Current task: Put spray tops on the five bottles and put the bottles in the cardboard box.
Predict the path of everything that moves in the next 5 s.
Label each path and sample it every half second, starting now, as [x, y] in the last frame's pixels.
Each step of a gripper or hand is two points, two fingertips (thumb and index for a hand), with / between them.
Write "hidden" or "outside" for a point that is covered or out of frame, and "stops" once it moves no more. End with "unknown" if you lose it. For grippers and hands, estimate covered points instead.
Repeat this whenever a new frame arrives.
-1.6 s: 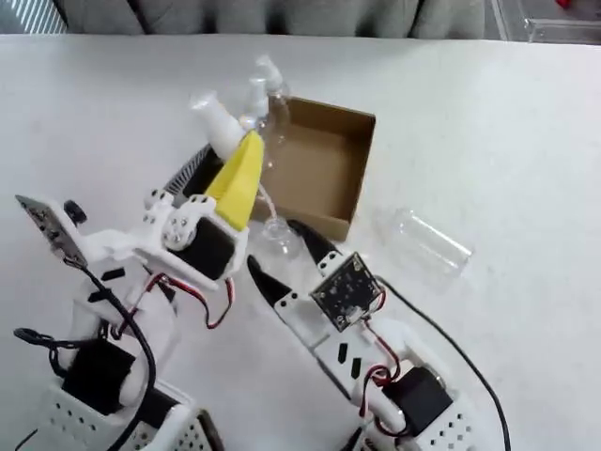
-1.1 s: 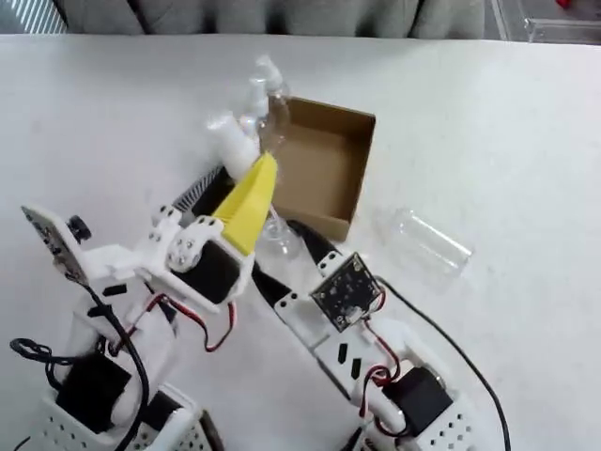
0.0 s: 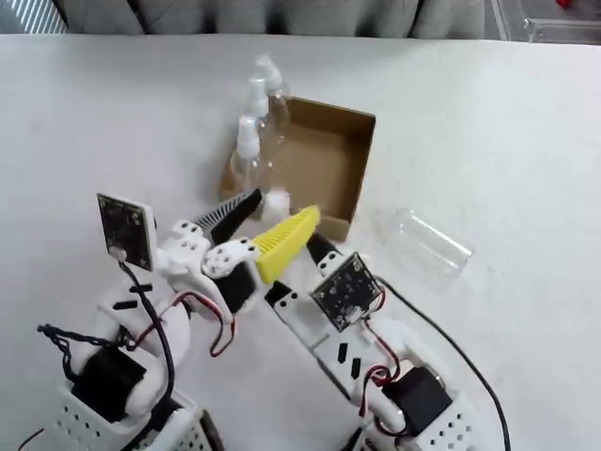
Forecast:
white spray top with tube: [276, 211] [288, 208] [299, 205] [341, 170] [378, 126] [371, 86] [367, 69] [354, 74] [353, 81] [353, 93] [348, 100]
clear plastic bottle: [281, 246] [288, 242] [294, 238] [321, 202] [346, 159] [349, 119] [348, 105] [342, 110] [343, 115] [344, 127] [344, 132]
left gripper: [259, 190]/[316, 207] [212, 184]/[275, 196] [165, 179]/[233, 185] [139, 201]/[177, 202] [124, 226]/[132, 224] [134, 237]/[141, 236] [150, 244]/[158, 243] stops
right gripper: [250, 255]/[288, 220] [259, 246]/[300, 213] [268, 237]/[312, 207] [301, 188]/[354, 171] [332, 136]/[390, 129] [327, 110]/[376, 95] [330, 91]/[373, 82] [325, 94]/[364, 84] [326, 99]/[364, 89] [328, 107]/[366, 98] [325, 111]/[362, 99]
human hand: outside outside outside outside outside outside [396, 444]/[412, 422] [390, 429]/[408, 405] [392, 440]/[408, 418] [390, 449]/[398, 432] [382, 449]/[390, 433]

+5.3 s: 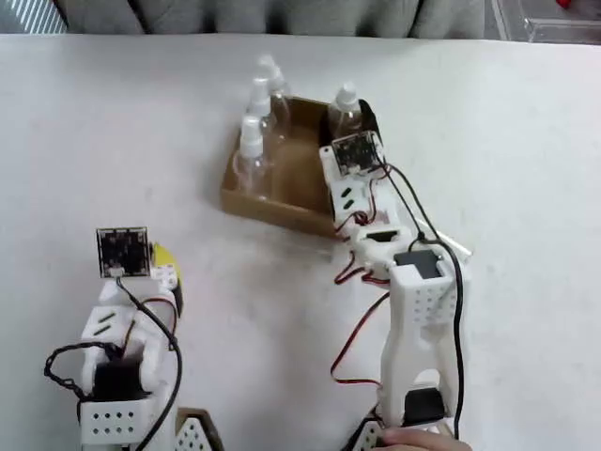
right gripper: [325, 112]/[362, 99] [325, 113]/[368, 99] [325, 113]/[369, 99] [325, 113]/[378, 98] [323, 113]/[377, 98] [322, 110]/[378, 94] [325, 102]/[381, 88] [331, 91]/[391, 77] [338, 133]/[408, 112] [395, 184]/[461, 173] [409, 244]/[453, 210]
human hand: [377, 449]/[383, 435] [376, 449]/[379, 437] [374, 449]/[377, 439] [370, 449]/[369, 440] [366, 449]/[367, 437] [366, 449]/[374, 432] [383, 449]/[385, 440] outside outside outside outside

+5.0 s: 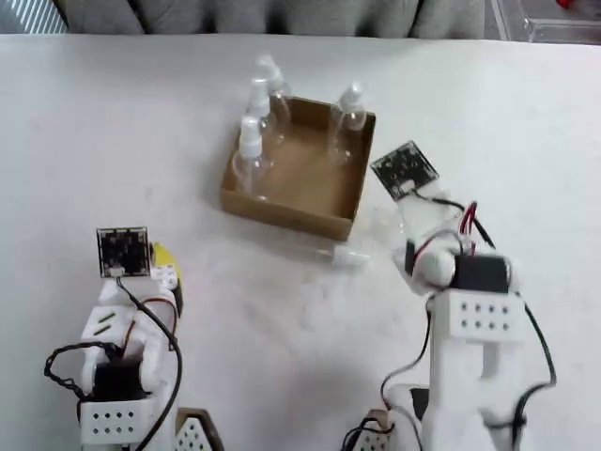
right gripper: [409, 244]/[453, 210] [409, 249]/[446, 212] [409, 254]/[440, 215] [409, 254]/[433, 220] [404, 239]/[435, 215] [450, 239]/[485, 222] [520, 252]/[554, 237] [548, 261]/[581, 247] [561, 266]/[593, 252] [563, 267]/[596, 254] [565, 269]/[598, 256]

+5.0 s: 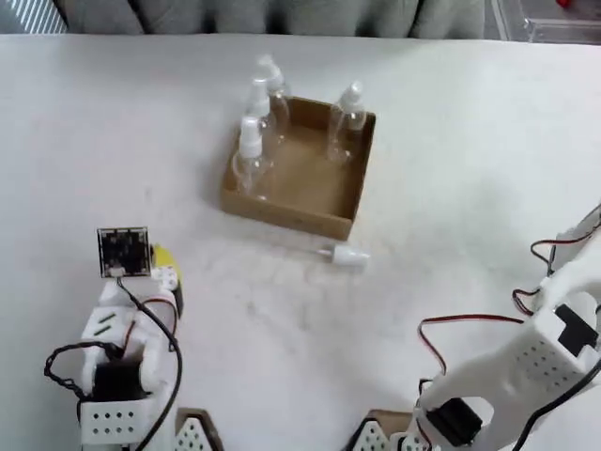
left gripper: [150, 244]/[158, 243] [150, 244]/[158, 243] [150, 244]/[158, 243] [169, 251]/[177, 253] [203, 275]/[210, 281] [261, 277]/[257, 319] [315, 253]/[309, 313] [338, 241]/[336, 288] [340, 235]/[339, 280] [332, 235]/[330, 283] [339, 241]/[337, 286]

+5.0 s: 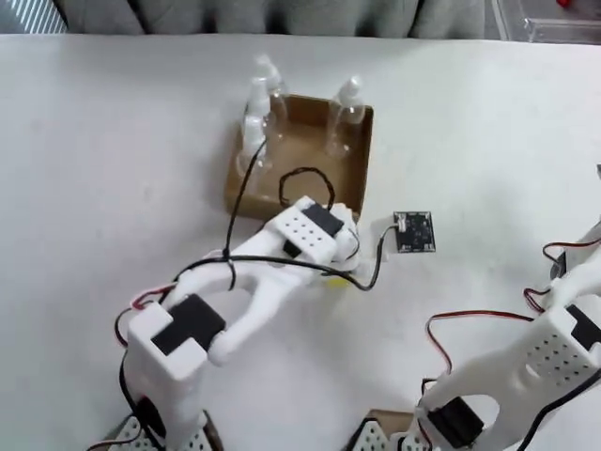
clear plastic bottle: hidden hidden hidden hidden hidden [344, 195] [306, 219] [293, 232] stops
white spray top with tube: [338, 254] [341, 258] [347, 267] [312, 268] [222, 192] [92, 118] [63, 67] [148, 66] [182, 81] [197, 97] [221, 127]
left gripper: [339, 241]/[337, 286] [341, 248]/[337, 278] [338, 256]/[335, 281] [302, 256]/[305, 280] [207, 190]/[238, 201] [79, 123]/[108, 111] [52, 78]/[79, 56] [116, 62]/[152, 45] [153, 69]/[186, 54] [175, 83]/[204, 70] [203, 116]/[231, 107]
right gripper: [562, 271]/[595, 254] [562, 271]/[595, 254] [563, 259]/[597, 245] [560, 238]/[596, 229] [497, 224]/[541, 218] [349, 210]/[401, 187] [276, 226]/[324, 193] [263, 237]/[306, 204] [262, 240]/[304, 207] stops

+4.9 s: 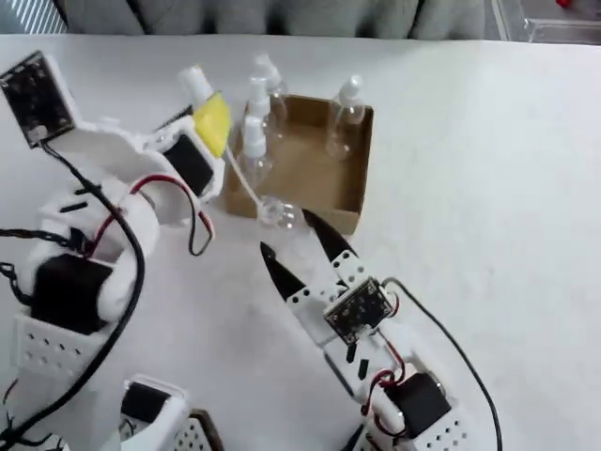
clear plastic bottle: [292, 235] [292, 235] [293, 238] [306, 236] [322, 217] [337, 199] [346, 188] [330, 210] [307, 228] [305, 220] [321, 200]
white spray top with tube: [210, 115] [263, 175] [265, 197] [281, 192] [308, 170] [335, 147] [354, 134] [339, 157] [333, 193] [344, 204] [354, 182]
left gripper: [192, 103]/[220, 92] [248, 167]/[277, 165] [251, 195]/[278, 197] [260, 222]/[319, 242] [286, 243]/[325, 258] [312, 264]/[331, 274] [330, 279]/[333, 285] [320, 270]/[324, 277] [316, 263]/[322, 268] [309, 265]/[313, 269] [249, 262]/[254, 266]
right gripper: [262, 241]/[303, 209] [262, 241]/[303, 209] [260, 244]/[300, 210] [274, 232]/[318, 204] [292, 210]/[339, 190] [310, 188]/[361, 176] [321, 176]/[374, 170] [306, 201]/[359, 196] [289, 227]/[344, 219] [294, 223]/[352, 216] [308, 198]/[363, 194]

